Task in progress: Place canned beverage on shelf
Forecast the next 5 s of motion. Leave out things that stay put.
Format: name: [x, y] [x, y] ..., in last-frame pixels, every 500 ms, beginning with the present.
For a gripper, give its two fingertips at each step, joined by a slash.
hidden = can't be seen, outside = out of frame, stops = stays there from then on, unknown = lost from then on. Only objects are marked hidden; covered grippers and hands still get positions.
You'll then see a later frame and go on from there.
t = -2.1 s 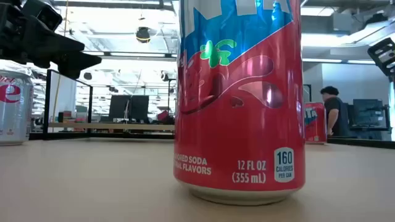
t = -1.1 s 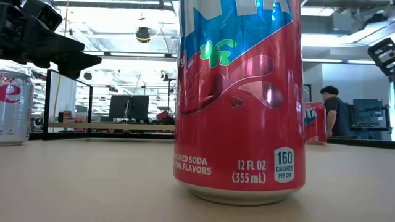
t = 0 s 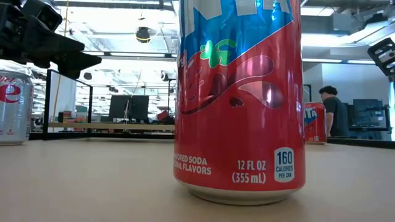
robot's left gripper: [101, 58]/[84, 46] [101, 58]/[84, 46] [101, 58]/[84, 46] [99, 61]/[84, 40] [103, 57]/[94, 34] [105, 50]/[97, 28] [121, 32]/[120, 14] [180, 33]/[184, 25] [220, 41]/[224, 29] [223, 58]/[224, 45] [230, 75]/[230, 67]
robot's right gripper: outside outside outside outside outside outside [272, 0]/[272, 0] [266, 1]/[266, 2] [265, 6]/[265, 7] stops

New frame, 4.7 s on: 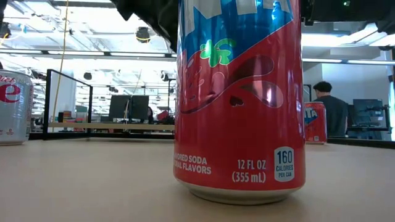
robot's left gripper: [230, 69]/[231, 58] [228, 84]/[228, 79] [223, 91]/[222, 88] [222, 91]/[222, 89] [197, 69]/[198, 66] [186, 80]/[191, 79] [186, 90]/[193, 88] [186, 93]/[196, 90] [184, 78]/[193, 76] [189, 69]/[194, 64] [185, 90]/[188, 87]

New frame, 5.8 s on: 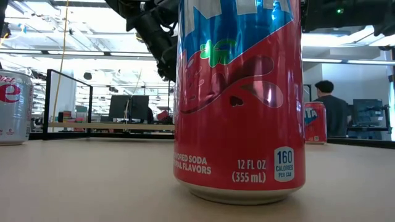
robot's left gripper: [191, 89]/[191, 89] [188, 93]/[188, 93] [190, 92]/[190, 92] [187, 93]/[187, 93] [189, 87]/[189, 87] [145, 25]/[145, 25] [59, 14]/[59, 14] [40, 46]/[36, 36] [25, 73]/[15, 67] [17, 87]/[3, 82] [22, 80]/[10, 72]

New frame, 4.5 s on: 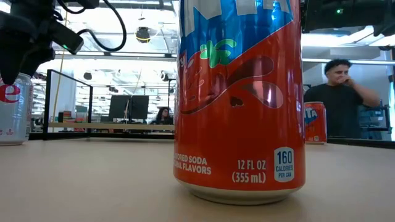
silver Diet Coke can: [11, 108] [9, 105] [87, 81] [153, 92] [173, 99] [176, 101] stops
robot's left gripper: [17, 87]/[3, 82] [22, 80]/[10, 72] [97, 64]/[95, 55] [163, 75]/[163, 71] [176, 88]/[177, 86] [178, 89]/[178, 87] [187, 77]/[189, 74] [197, 36]/[198, 11] outside outside outside

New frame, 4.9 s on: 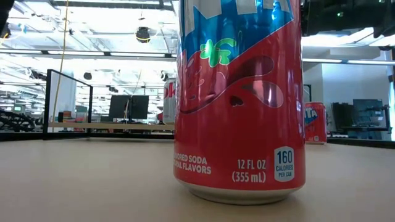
red strawberry Fanta can: [239, 86] [239, 86] [239, 86] [234, 86] [226, 80] [226, 68] [175, 40] [142, 67] [141, 85] [145, 97] [148, 104]
robot's left gripper: outside outside outside [318, 12]/outside [277, 49]/outside [260, 46]/[229, 7] [192, 20]/[180, 2] [140, 62]/[141, 59] [148, 86]/[153, 83] [149, 100]/[157, 96] [147, 96]/[155, 93]
robot's right gripper: [261, 22]/[261, 22] [262, 34]/[262, 34] [263, 42]/[263, 42] [262, 37]/[262, 37] [262, 36]/[262, 36] [262, 36]/[262, 36] [262, 38]/[262, 38] [262, 39]/[262, 38] [262, 37]/[262, 36] [262, 40]/[262, 40] [262, 40]/[262, 40]

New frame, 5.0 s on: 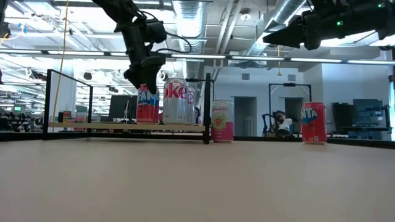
red strawberry Fanta can: [314, 123] [314, 123] [314, 123] [314, 123] [314, 123] [314, 123] [314, 123] [314, 123] [306, 117] [273, 88] [227, 70]
robot's left gripper: [147, 96]/[155, 93] [145, 63]/[153, 58] [148, 39]/[155, 34] [122, 10]/[129, 3] outside outside outside outside outside stops
robot's right gripper: [262, 40]/[262, 40] [262, 40]/[262, 40] [263, 44]/[263, 45] [264, 52]/[264, 52] [288, 76]/[293, 75] [305, 96]/[319, 92] [304, 102]/[320, 99] [308, 111]/[325, 109] [299, 100]/[311, 100] [273, 65]/[281, 71] [239, 39]/[240, 56]

